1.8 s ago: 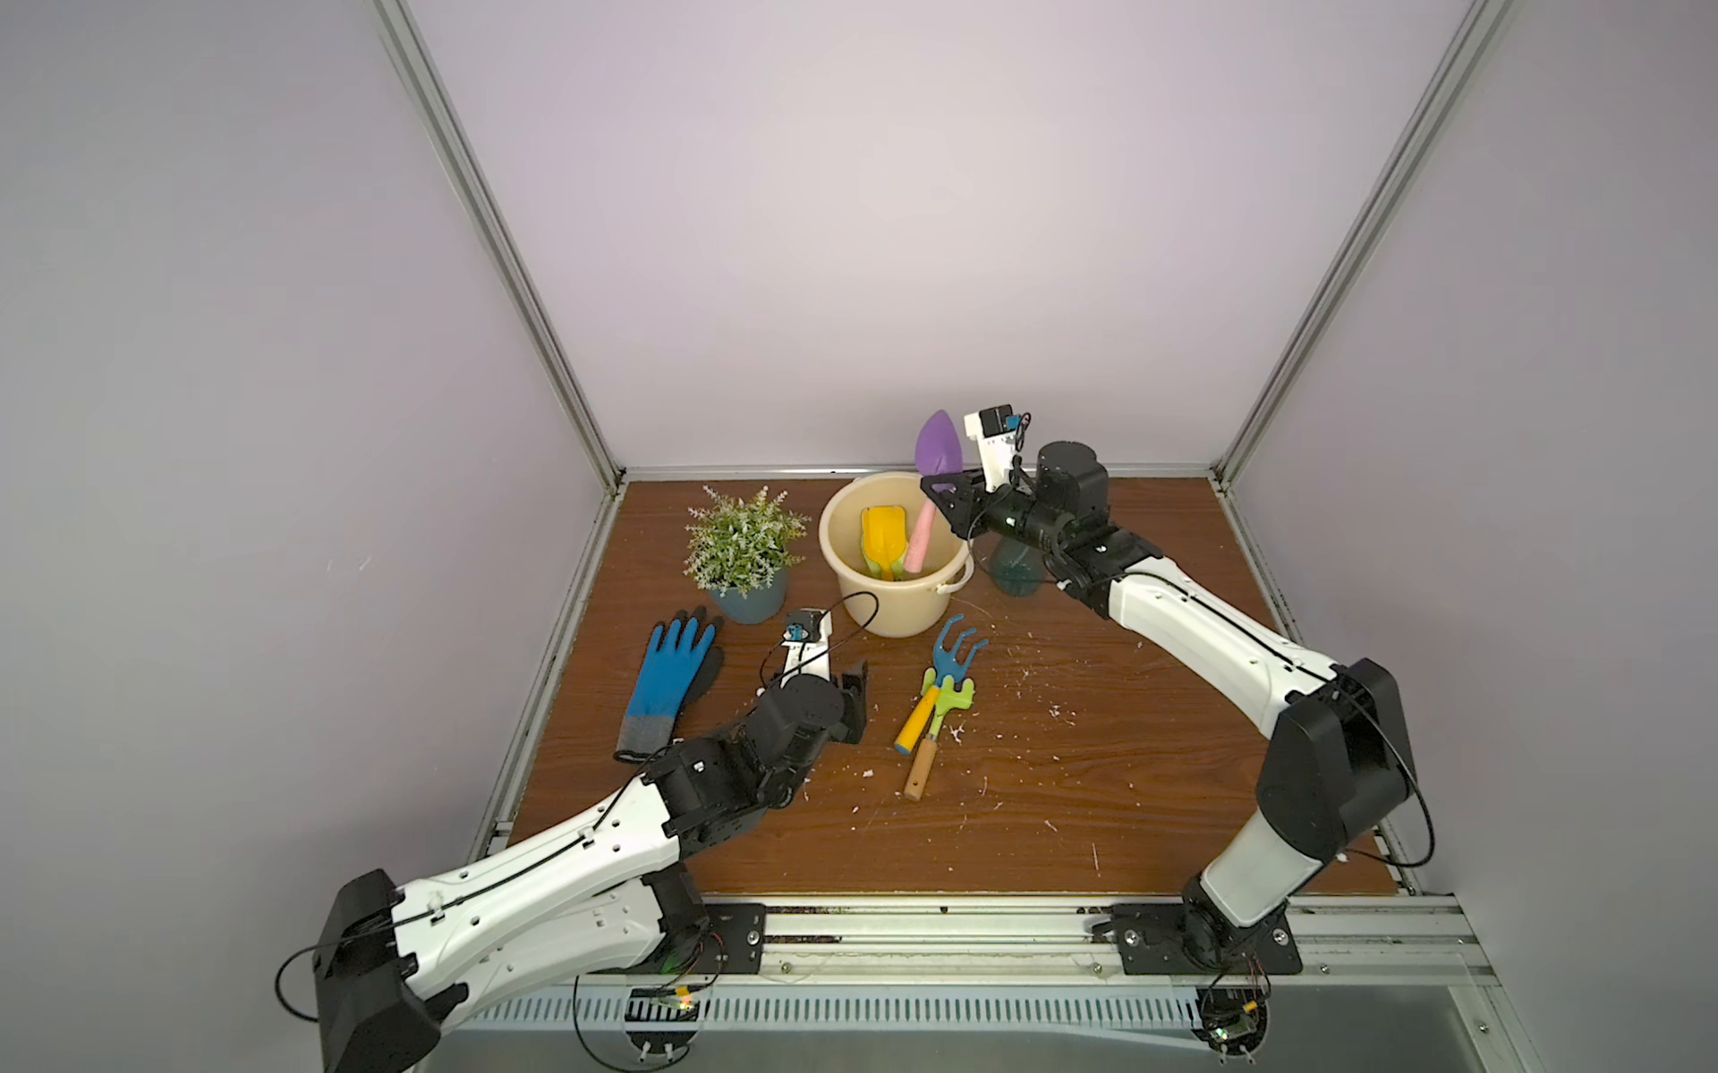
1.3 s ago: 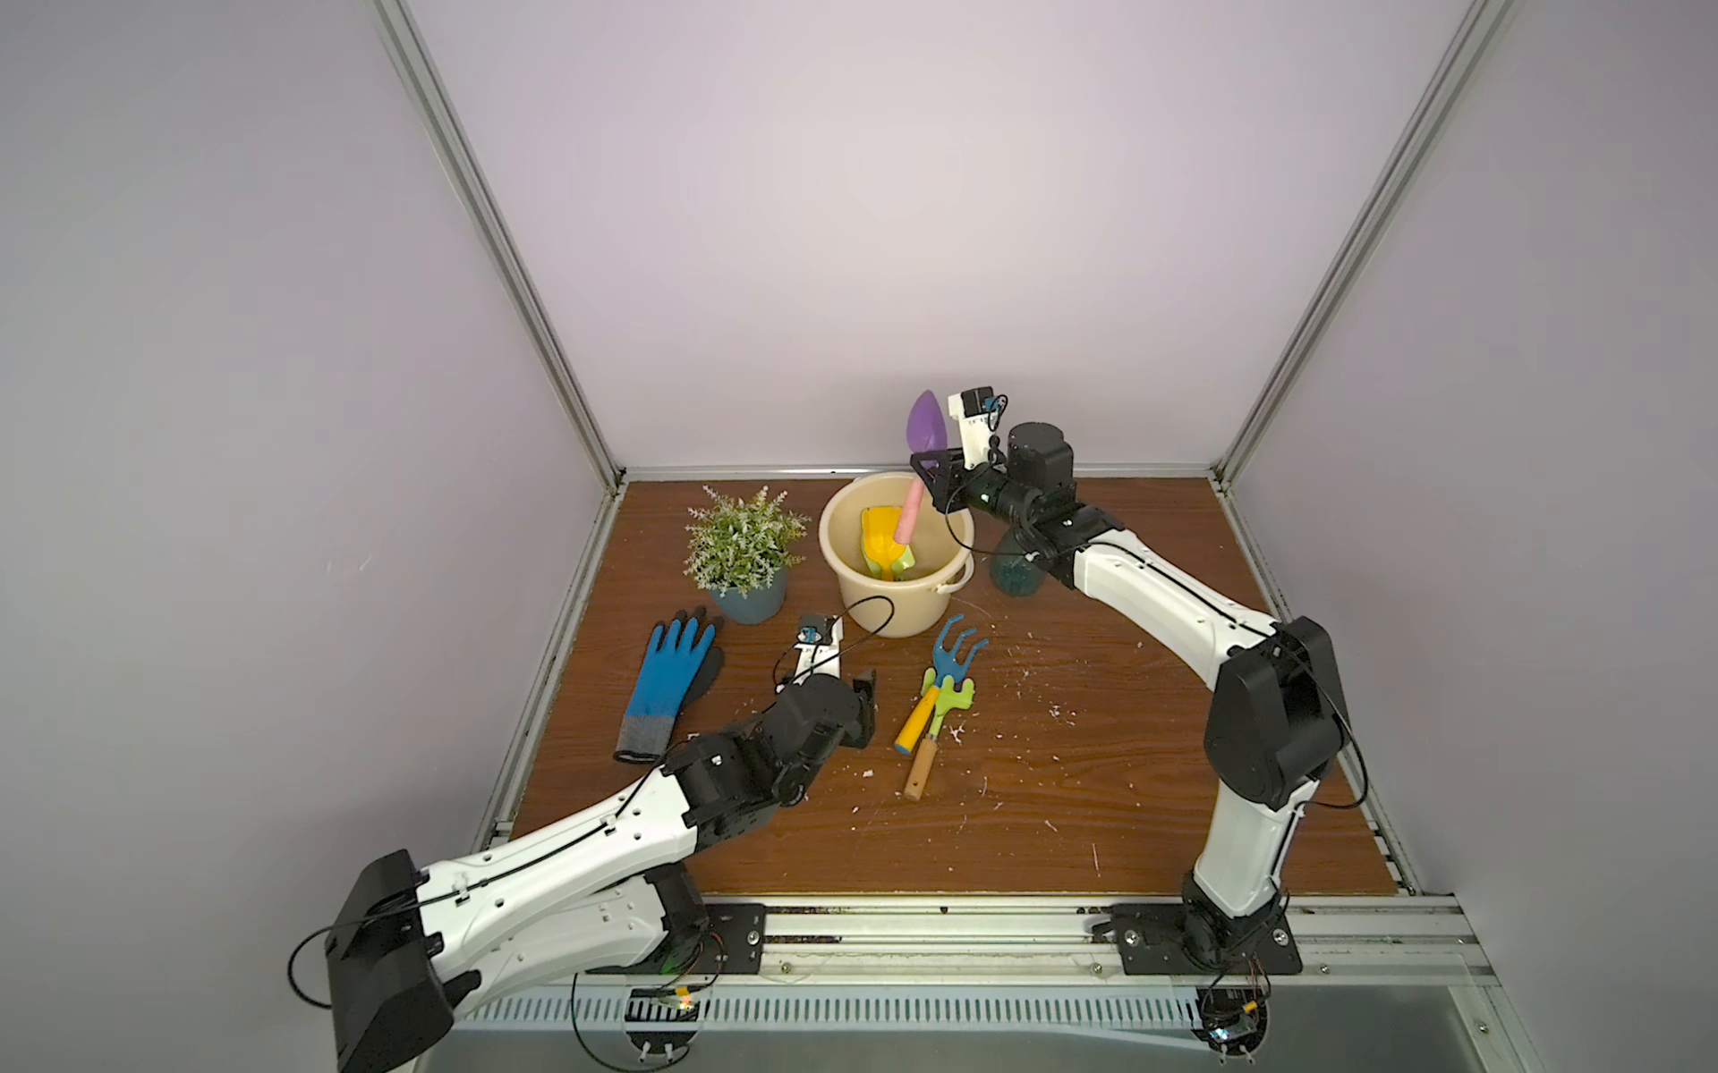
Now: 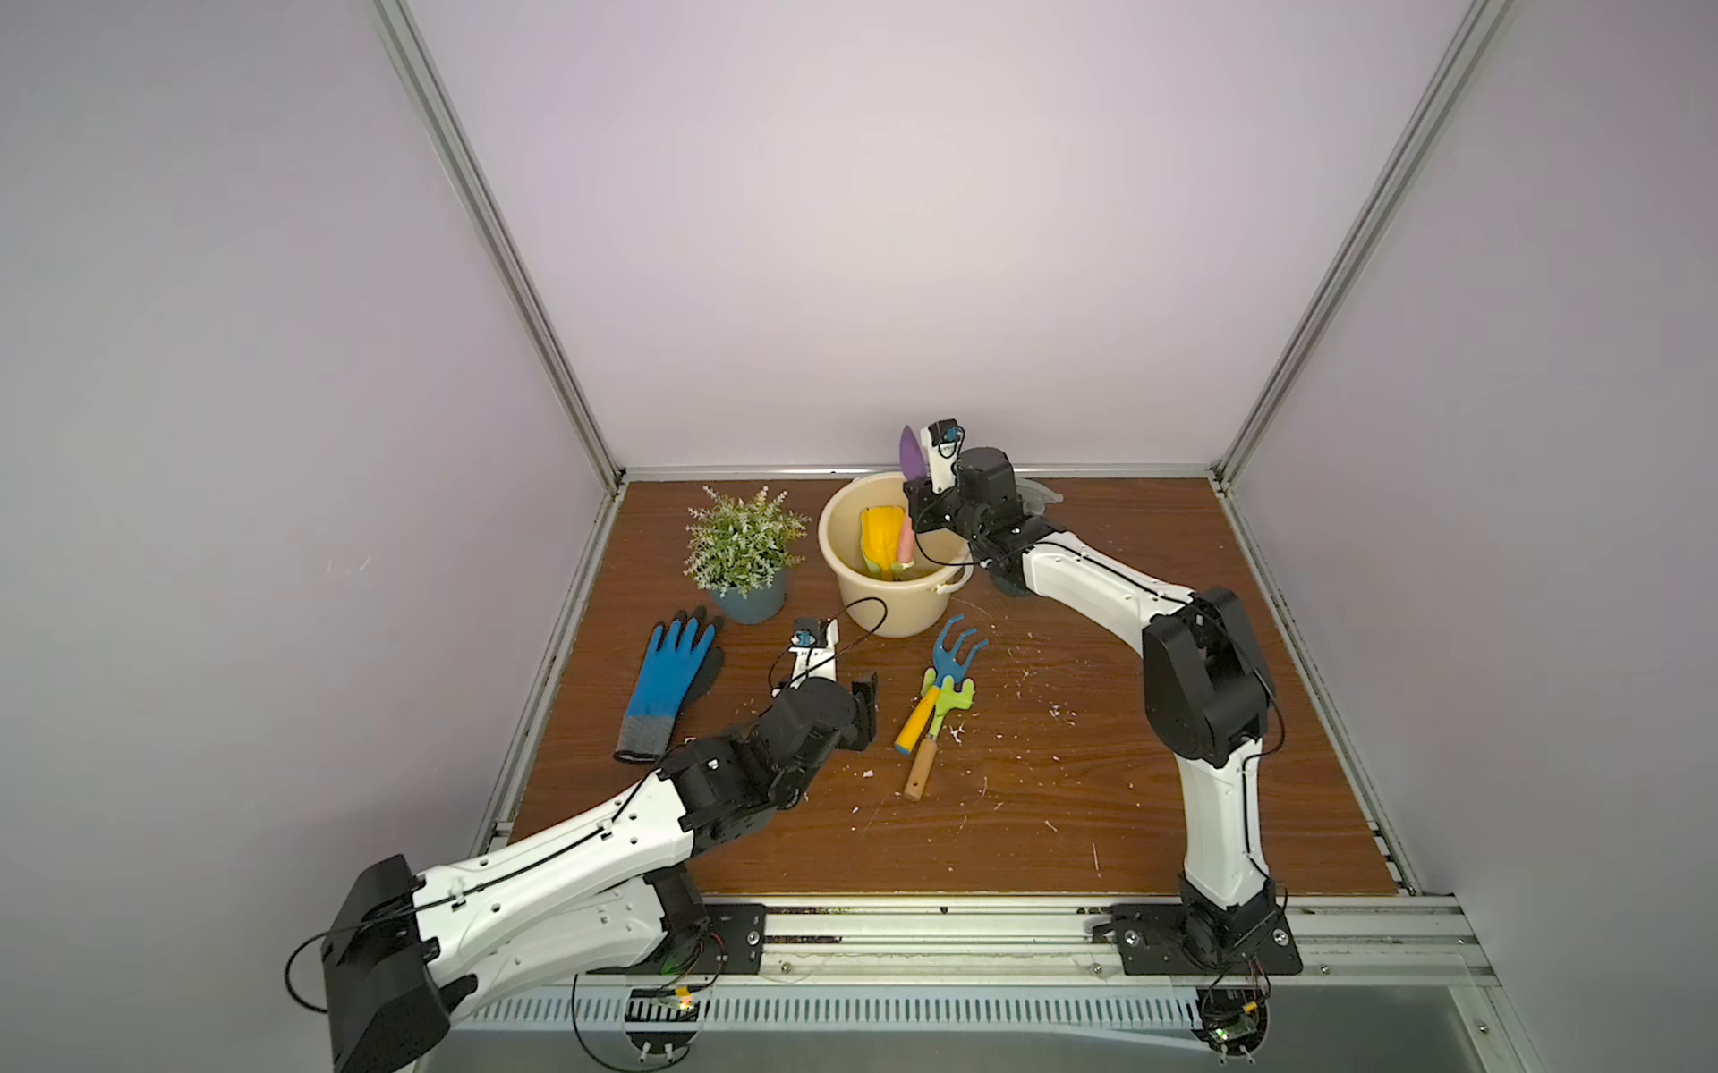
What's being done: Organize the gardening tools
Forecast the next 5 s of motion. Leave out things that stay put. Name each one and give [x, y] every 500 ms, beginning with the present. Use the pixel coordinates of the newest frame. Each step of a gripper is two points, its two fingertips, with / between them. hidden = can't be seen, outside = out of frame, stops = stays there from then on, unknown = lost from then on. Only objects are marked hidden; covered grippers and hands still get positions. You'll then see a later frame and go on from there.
purple trowel with pink handle: [910, 496] [909, 501] [902, 517] [891, 532] stops
robot's left gripper: [832, 674]/[874, 675] [831, 674]/[873, 675] [832, 675]/[875, 677] [832, 676]/[875, 677] [842, 676]/[892, 681] [886, 685]/[922, 694] [907, 708]/[935, 718] [925, 708]/[942, 715] stops
robot's right gripper: [904, 483]/[909, 482] [906, 483]/[912, 482] [896, 498]/[902, 497] [890, 498]/[908, 492] [900, 483]/[929, 473] [987, 545]/[1019, 537] [1052, 636]/[1085, 632] [1061, 649]/[1094, 647] [1061, 653]/[1093, 651] stops

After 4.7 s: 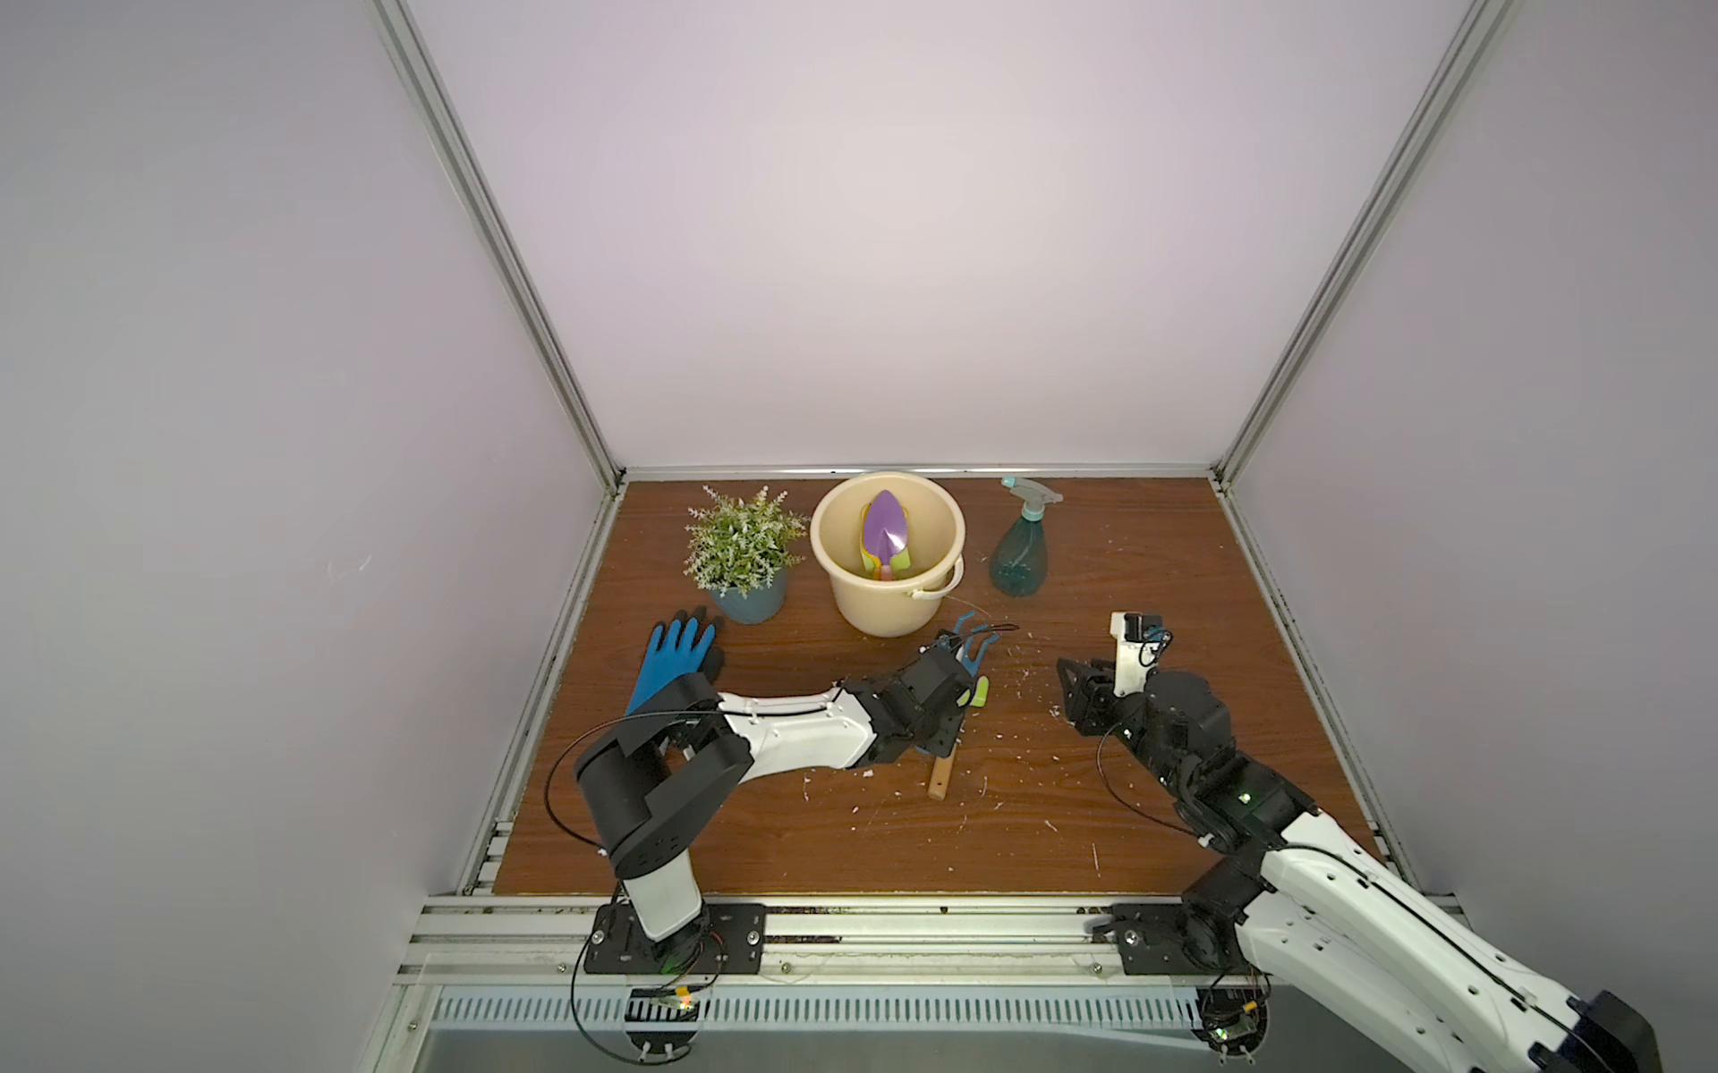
blue rake with yellow handle: [945, 679] [945, 677] [954, 665] [980, 647] [991, 628] [993, 628] [996, 628] [998, 629] [993, 628] [953, 570] [902, 472]
robot's left gripper: [935, 711]/[949, 716] [930, 711]/[942, 716] [932, 699]/[945, 704] [959, 683]/[971, 689] [973, 666]/[986, 673] [978, 667]/[989, 676] [973, 660]/[997, 676] [983, 646]/[1014, 665] [993, 644]/[1002, 649] [956, 603]/[966, 607] [899, 484]/[909, 484]
robot's right gripper: [1059, 662]/[1090, 661] [1055, 663]/[1087, 662] [1053, 663]/[1085, 662] [1020, 660]/[1057, 653] [1025, 612]/[1049, 600] [1027, 585]/[1031, 581] [1017, 587]/[1017, 586] [1017, 588]/[1017, 588] [1015, 591]/[1016, 590] [1031, 591]/[1054, 579] [1052, 600]/[1079, 588]

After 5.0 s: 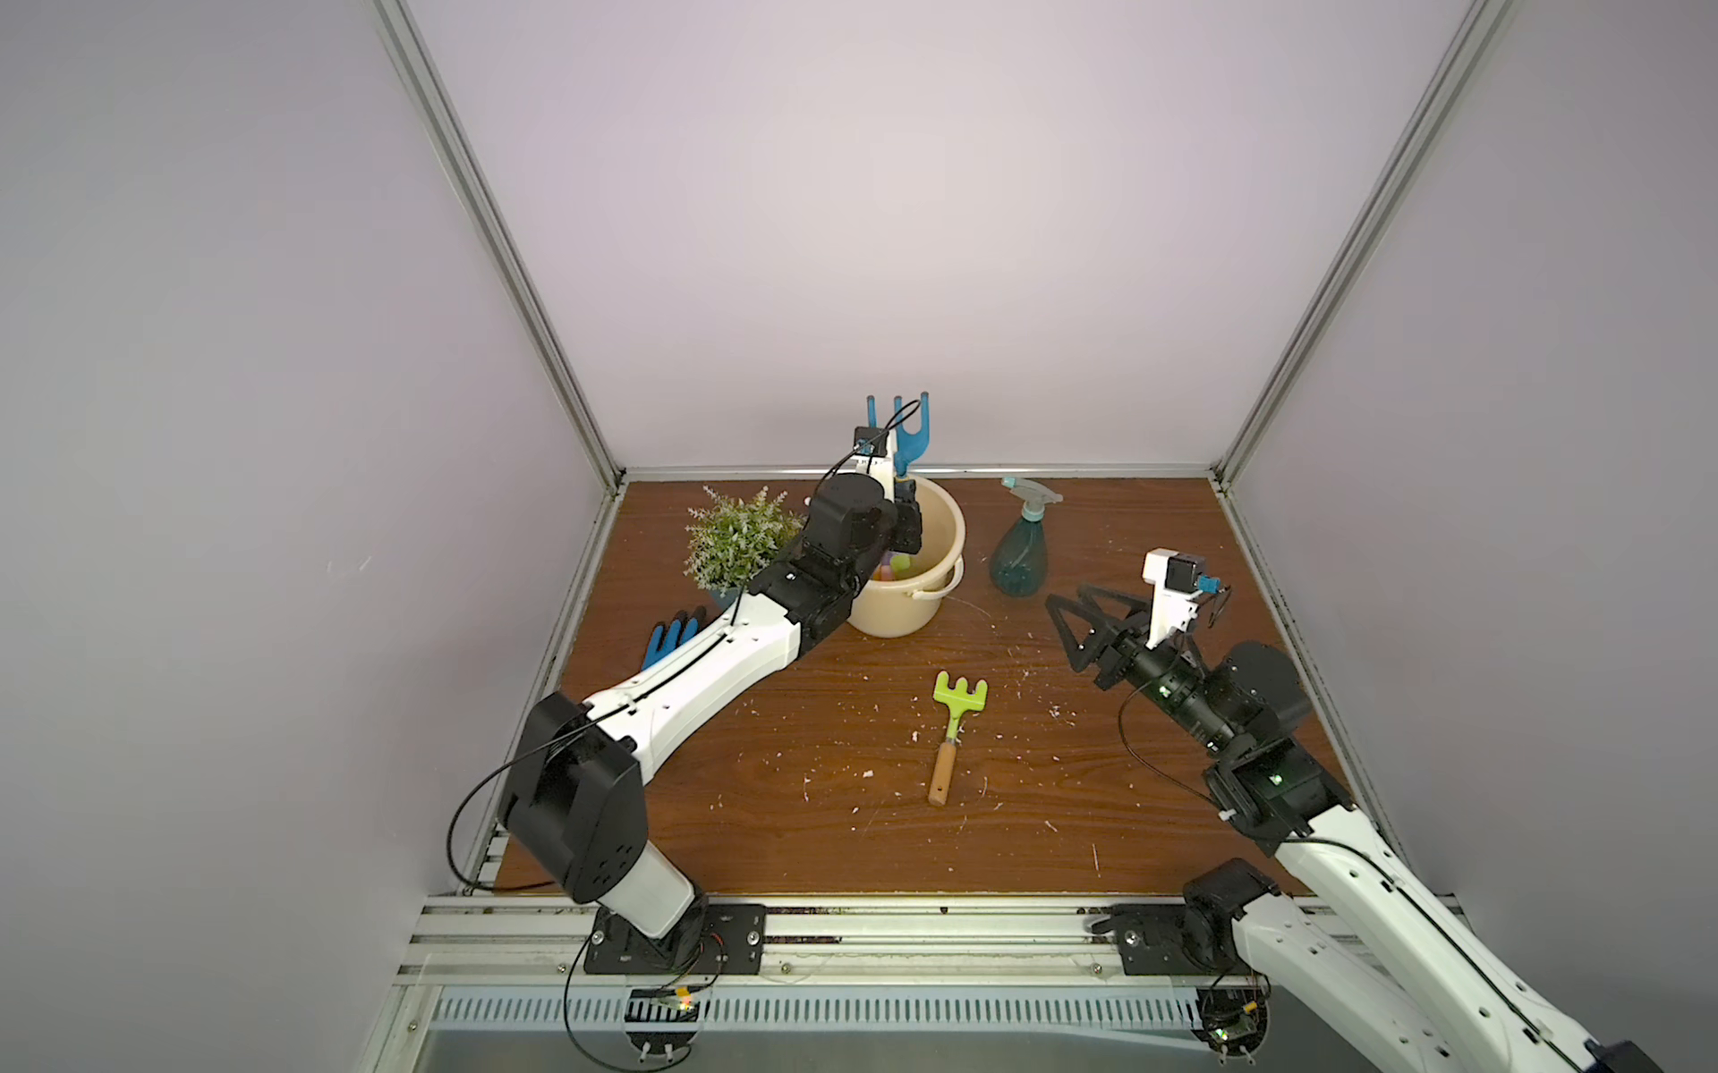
blue rake with yellow handle: [902, 472] [902, 502] hidden hidden [883, 545] stops
green rake with wooden handle: [950, 735] [950, 735] [950, 735] [950, 735] [950, 735] [950, 735] [950, 735] [938, 737] [919, 712] [933, 697] [943, 675]
robot's left gripper: [899, 484]/[909, 484] [897, 512]/[906, 513] [893, 510]/[915, 512] [883, 488]/[921, 491] [874, 534]/[916, 542] [854, 614]/[894, 623] [851, 623]/[891, 631] [851, 626]/[890, 632] [851, 626]/[890, 632] [856, 630]/[901, 639] [896, 626]/[933, 644]
robot's right gripper: [1052, 600]/[1079, 588] [1076, 612]/[1107, 600] [1075, 617]/[1107, 606] [1051, 621]/[1082, 616] [1011, 661]/[1038, 663] [975, 677]/[1003, 677] [963, 684]/[990, 678] [950, 697]/[964, 691] [956, 690]/[958, 689] [976, 676]/[979, 675] [992, 637]/[994, 635]

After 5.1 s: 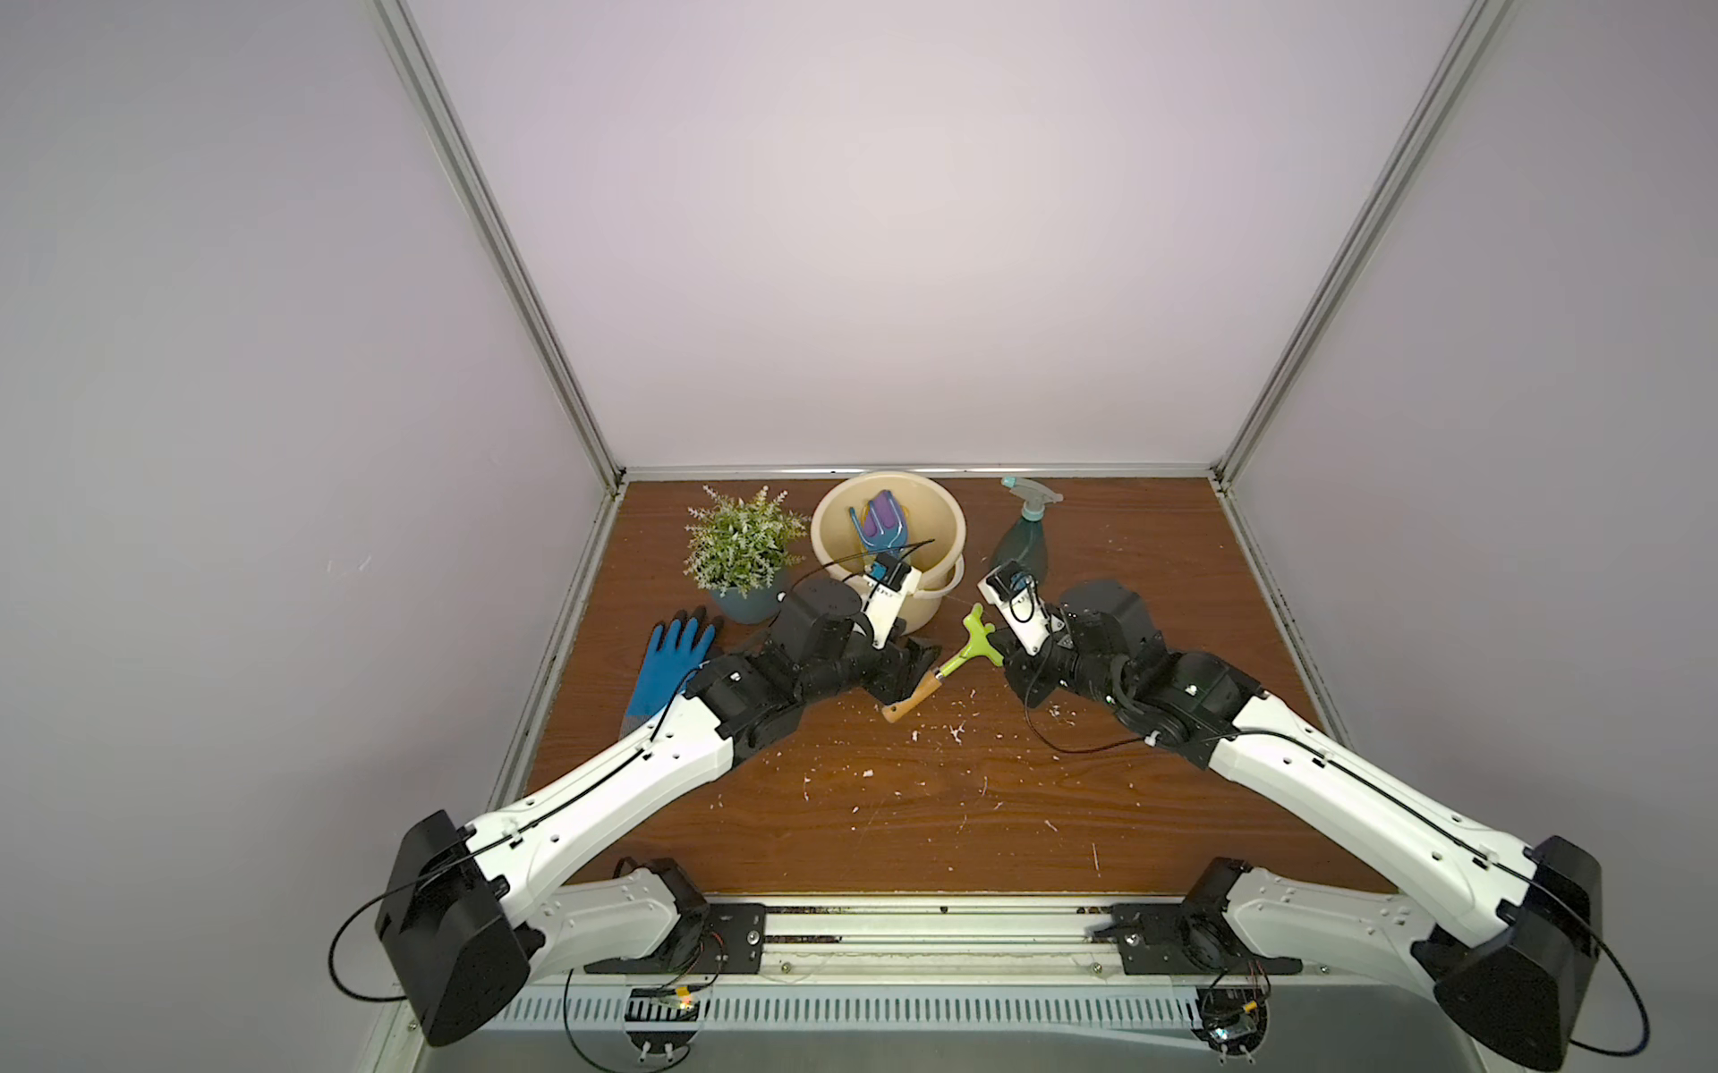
green rake with wooden handle: [945, 668] [954, 666] [958, 663] [955, 659] [938, 612] [920, 502] [913, 476] [915, 500] [913, 515] hidden [902, 547]
robot's left gripper: [909, 630]/[942, 650] [940, 665]/[971, 690] [944, 662]/[964, 678] [951, 667]/[962, 676] [928, 626]/[941, 634] [911, 504]/[926, 506] [905, 477]/[919, 477] [916, 500]/[929, 501] [901, 516]/[924, 517] [890, 496]/[929, 497] [855, 522]/[900, 525]
robot's right gripper: [991, 635]/[993, 633] [996, 630]/[999, 628] [1001, 627]/[1003, 625] [995, 624]/[1018, 604] [1040, 596]/[1083, 579] [1032, 630]/[1071, 618] [1035, 640]/[1073, 629] [1048, 640]/[1086, 630] [1039, 644]/[1077, 634] [1035, 641]/[1072, 631] [1009, 640]/[1059, 626]

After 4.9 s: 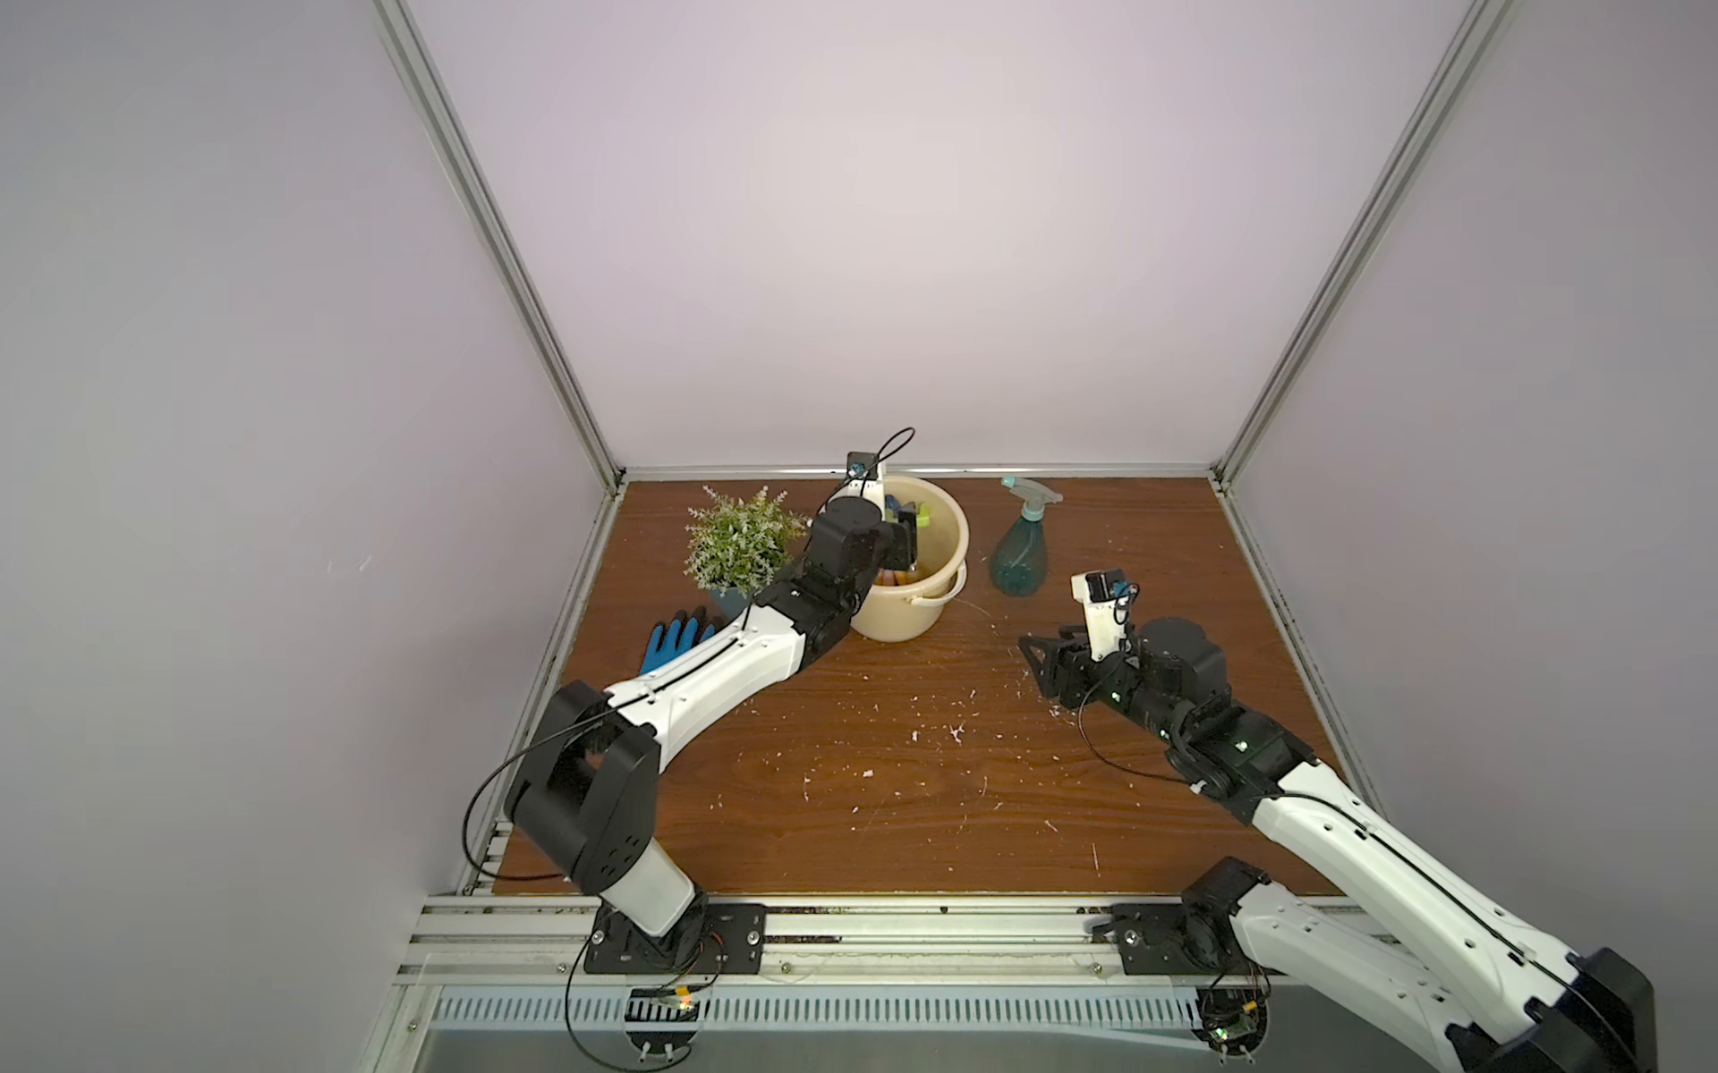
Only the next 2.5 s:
robot's left gripper: [869, 504]/[911, 507] [793, 575]/[860, 576] [671, 643]/[739, 623] [646, 636]/[712, 616] stops
robot's right gripper: [1021, 640]/[1058, 629] [1017, 603]/[1081, 594] [1135, 604]/[1207, 618] [1166, 615]/[1238, 635] [1132, 633]/[1201, 643] [1128, 625]/[1196, 634]

